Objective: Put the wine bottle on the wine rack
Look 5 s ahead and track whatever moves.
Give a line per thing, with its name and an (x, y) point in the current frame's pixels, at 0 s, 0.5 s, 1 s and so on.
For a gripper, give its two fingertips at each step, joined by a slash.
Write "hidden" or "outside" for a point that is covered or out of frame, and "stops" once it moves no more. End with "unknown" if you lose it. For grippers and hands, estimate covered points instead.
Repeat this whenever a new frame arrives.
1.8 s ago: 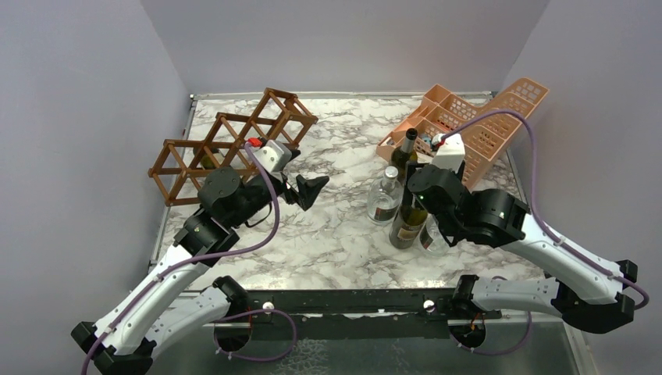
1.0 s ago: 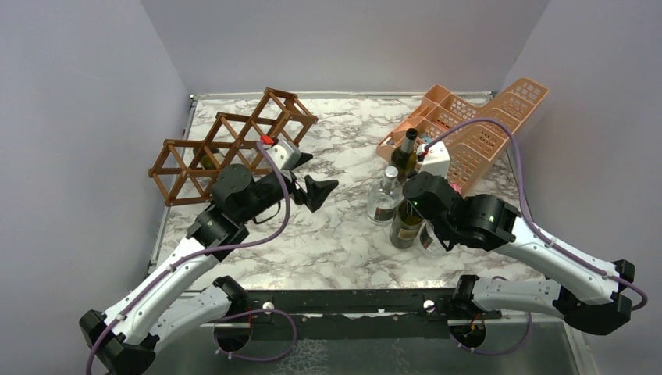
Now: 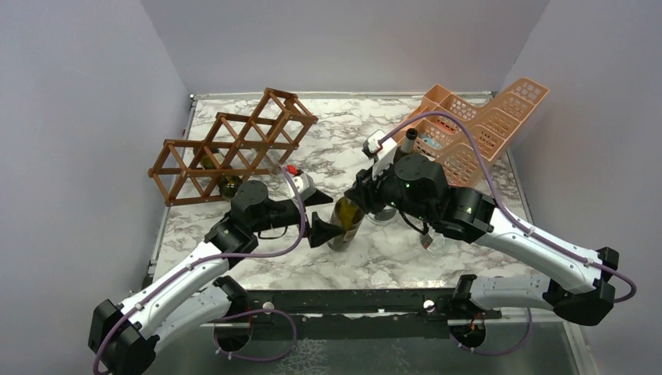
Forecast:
green wine bottle with pale label: (349, 218) (344, 215) (339, 212) (335, 213) (331, 206) (321, 203) (310, 203) (305, 202) (302, 201) stops
robot's left gripper: (334, 200)/(345, 229) (329, 192)/(343, 222) (334, 199)/(345, 228) (338, 202)/(345, 234) (338, 202)/(343, 231) (316, 183)/(321, 211) (311, 182)/(309, 206) (311, 185)/(306, 208) stops
robot's right gripper: (347, 190)/(355, 183) (340, 176)/(348, 169) (338, 178)/(345, 170) (338, 185)/(344, 175) (341, 190)/(347, 177) (362, 193)/(380, 174) (350, 215)/(366, 196) (336, 235)/(349, 217) (328, 236)/(337, 224) stops

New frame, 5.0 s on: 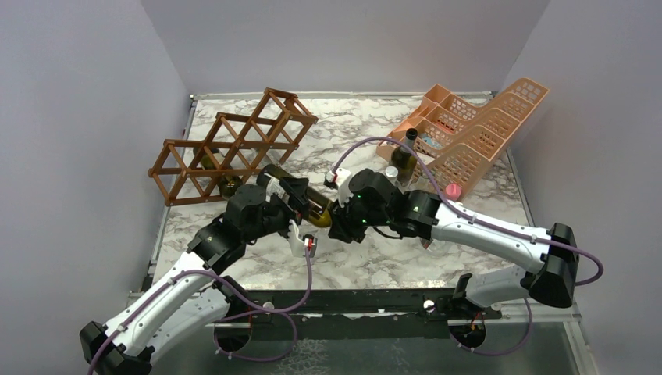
green wine bottle with pale label: (301, 198) (320, 179) (315, 184) (290, 194) (271, 190) (263, 184) (252, 174) (246, 164) (244, 157) (241, 153) (240, 150)
robot's left gripper: (309, 181)/(303, 208) (300, 169)/(307, 200) (242, 117)/(283, 128) (227, 121)/(269, 125) (222, 128)/(264, 132) (223, 129)/(264, 134) (226, 130)/(267, 136) (230, 131)/(271, 138) stops
robot's right gripper: (331, 232)/(337, 224) (340, 218)/(348, 212) (338, 223)/(346, 217) (312, 228)/(319, 222) (290, 221)/(297, 216) (279, 213)/(287, 209) (262, 201)/(271, 197) (260, 192)/(268, 188) (253, 184)/(264, 179) (250, 175)/(260, 171) (253, 181)/(269, 174)

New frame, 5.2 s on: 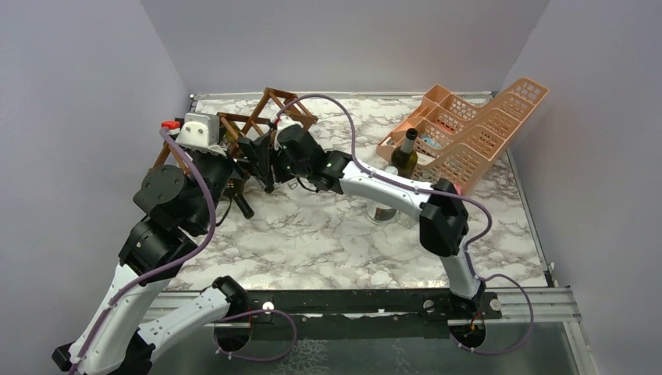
clear glass wine bottle: (416, 202) (416, 202) (416, 202) (416, 202) (415, 202) (408, 209) (400, 215) (384, 217) (366, 212) (348, 207) (347, 206)
robot's left gripper: (228, 127)/(269, 134) (253, 137)/(291, 151) (276, 146)/(309, 159) (277, 144)/(309, 158) (286, 146)/(317, 164) (289, 146)/(320, 164) (301, 154)/(328, 171) (328, 188)/(345, 212) (336, 199)/(350, 223) (338, 196)/(348, 222) (342, 201)/(348, 219)
robot's right gripper: (258, 175)/(275, 168) (307, 158)/(328, 151) (369, 161)/(393, 158) (402, 163)/(428, 164) (423, 168)/(446, 171) (420, 177)/(431, 177) (410, 184)/(420, 182) (377, 195)/(385, 191) (352, 189)/(359, 185) (348, 184)/(354, 180) (350, 181)/(356, 177)

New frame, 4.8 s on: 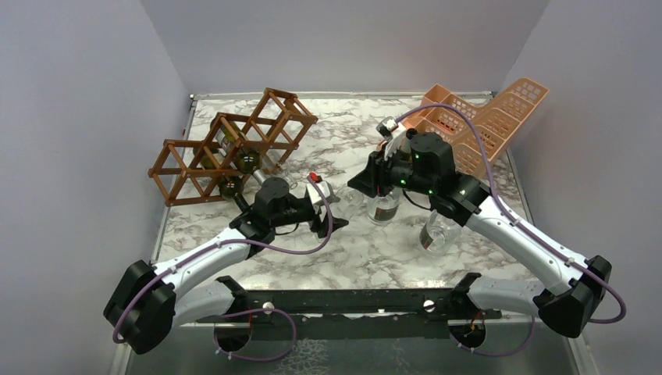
clear glass wine bottle: (348, 206) (343, 205) (328, 196) (321, 194) (319, 193) (318, 190) (326, 181) (329, 175) (321, 167) (307, 150) (299, 143)
robot's left gripper: (340, 199)/(348, 221) (340, 198)/(346, 218) (335, 182)/(333, 202) (331, 183)/(328, 200) (330, 181)/(327, 198) (327, 180)/(325, 197) (327, 170)/(327, 197) (300, 139)/(325, 169) (272, 142)/(305, 164) (222, 149)/(260, 162) (219, 147)/(260, 157)
robot's right gripper: (349, 182)/(355, 177) (352, 189)/(363, 180) (353, 187)/(369, 171) (338, 205)/(351, 191) (332, 214)/(346, 202) (330, 209)/(343, 200) (339, 203)/(353, 194) (343, 201)/(357, 192) (333, 196)/(348, 187) (317, 177)/(333, 169) (307, 170)/(323, 164)

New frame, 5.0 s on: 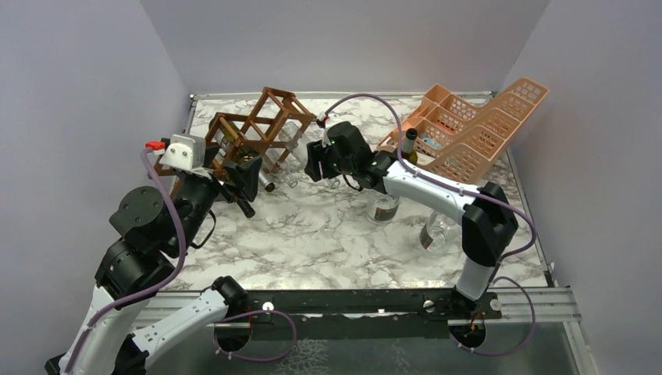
clear glass wine bottle: (298, 143) (286, 132) (280, 123) (278, 121) (277, 121) (281, 126) stops
robot's left gripper: (219, 146)/(260, 156) (225, 137)/(267, 146) (234, 133)/(275, 141) (233, 132)/(274, 139) (234, 132)/(276, 139) (234, 132)/(276, 139) (232, 133)/(273, 141) (248, 148)/(286, 159) (261, 148)/(297, 161) stops
robot's right gripper: (306, 170)/(322, 164) (295, 158)/(310, 151) (291, 149)/(304, 145) (286, 145)/(298, 143) (282, 142)/(297, 138) (281, 136)/(302, 130) (300, 116)/(324, 107) (364, 143)/(393, 136) (387, 155)/(414, 151) (394, 144)/(414, 143) (402, 134)/(412, 134)

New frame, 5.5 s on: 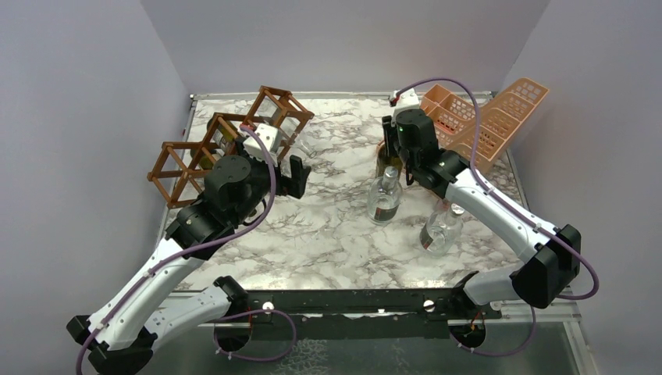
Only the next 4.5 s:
green wine bottle with brown label: (388, 162) (362, 176) (349, 191) (343, 204) (341, 206) (343, 205) (337, 174) (326, 169) (319, 162) (317, 161)
robot's left gripper: (274, 154)/(309, 166) (295, 172)/(324, 184) (314, 182)/(338, 198) (325, 189)/(346, 208) (335, 197)/(351, 218) (342, 193)/(352, 218) (329, 163)/(341, 191) (323, 153)/(327, 179) (322, 148)/(320, 170) (324, 148)/(320, 169)
robot's right gripper: (387, 135)/(397, 133) (361, 146)/(370, 142) (350, 159)/(357, 154) (345, 169)/(350, 163) (346, 172)/(349, 165) (350, 173)/(352, 165) (369, 176)/(379, 151) (374, 170)/(390, 148) (356, 181)/(370, 166) (345, 190)/(356, 178)

